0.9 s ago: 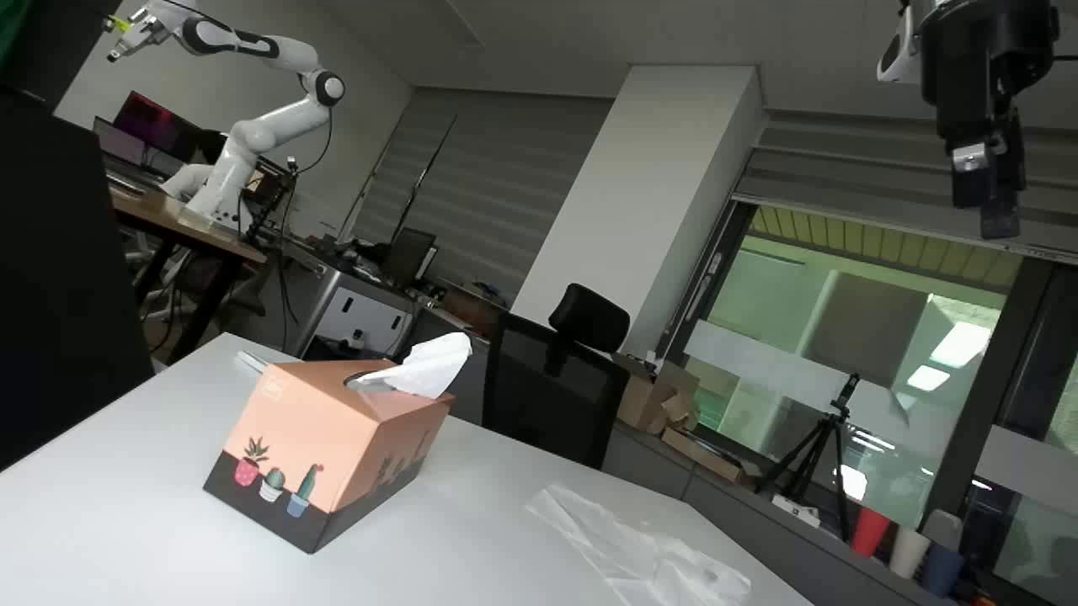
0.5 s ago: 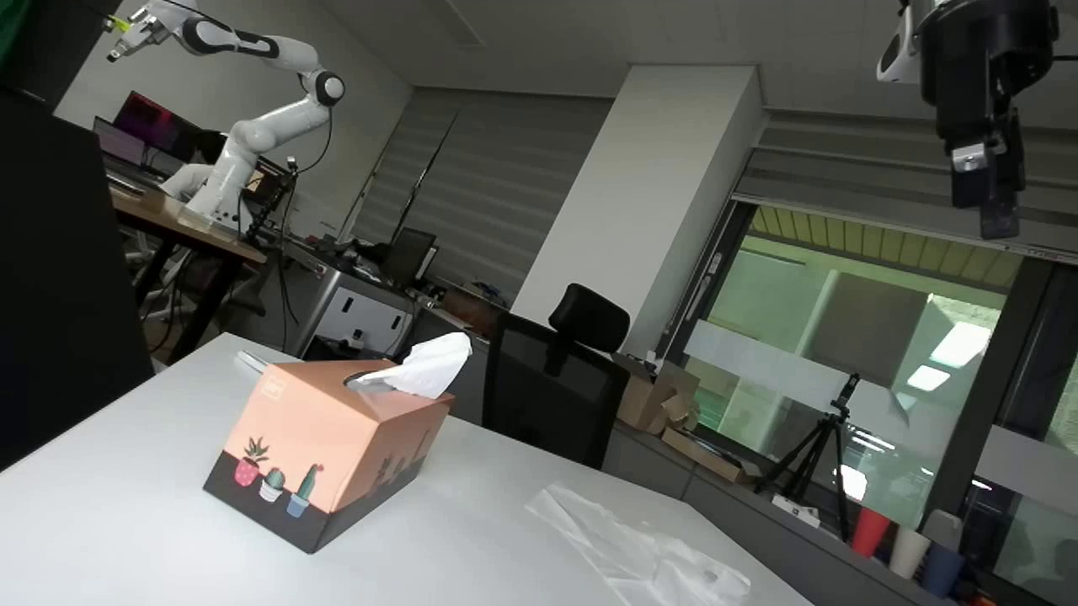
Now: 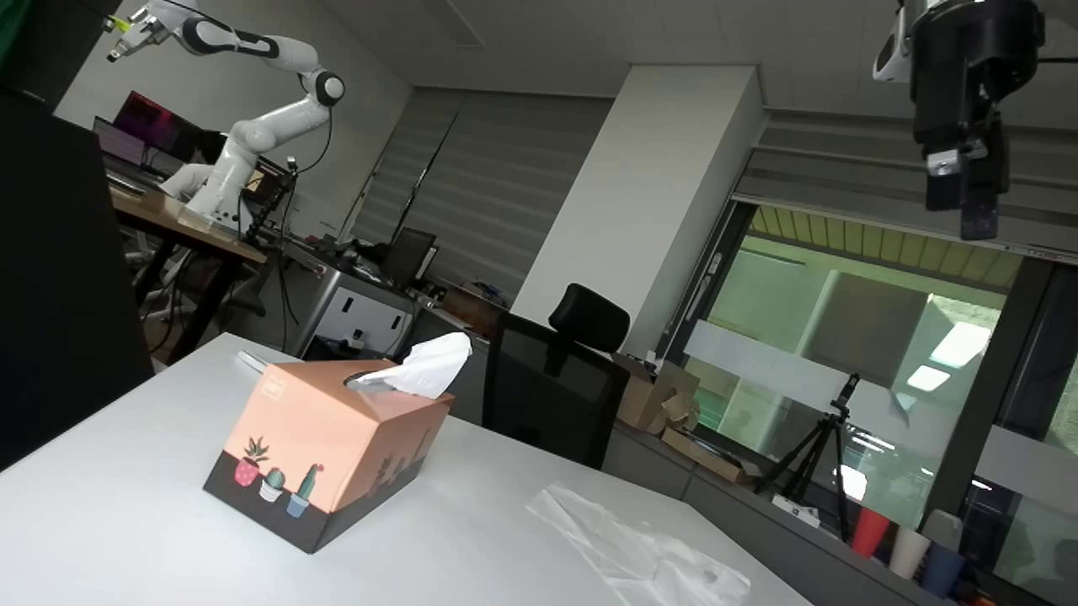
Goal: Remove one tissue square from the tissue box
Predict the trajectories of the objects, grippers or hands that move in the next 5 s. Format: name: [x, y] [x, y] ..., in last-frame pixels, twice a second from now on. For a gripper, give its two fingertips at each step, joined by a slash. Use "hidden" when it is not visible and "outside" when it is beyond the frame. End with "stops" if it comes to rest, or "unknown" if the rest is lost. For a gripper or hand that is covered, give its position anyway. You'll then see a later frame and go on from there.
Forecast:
gripper: [973, 237]/[945, 210] [814, 294]/[764, 267] [682, 339]/[634, 298] [673, 341]/[626, 299] [674, 341]/[627, 300] [669, 339]/[622, 297] [621, 343]/[584, 295] [534, 345]/[508, 290] [476, 372]/[452, 310] [454, 370]/[438, 328] [453, 357]/[451, 351]

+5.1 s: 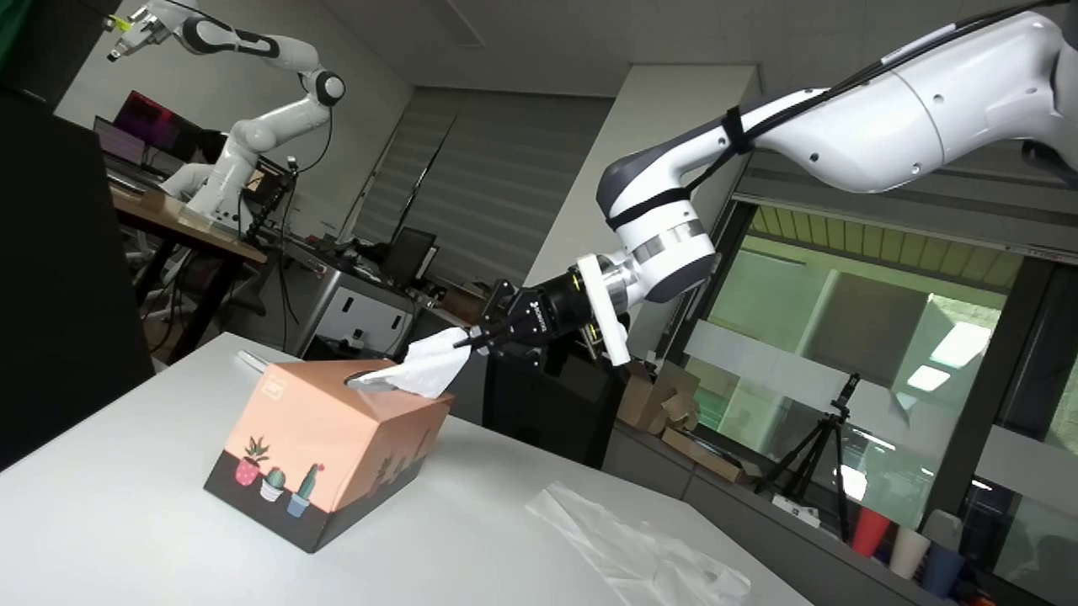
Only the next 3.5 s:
peach tissue box with cactus print: [328, 449] [399, 454] [490, 465] stops
white tissue: [424, 367] [500, 368] [579, 362] [655, 419] [735, 482] [777, 522] [706, 533] [649, 542]
white tissue: hidden [452, 389] [537, 397] [548, 396] stops
gripper: [456, 355]/[456, 354] [525, 338]/[525, 337] [614, 330]/[614, 330] [695, 391]/[695, 391] [762, 440]/[761, 440] [780, 455]/[780, 456] [700, 453]/[700, 453] [644, 476]/[622, 484]

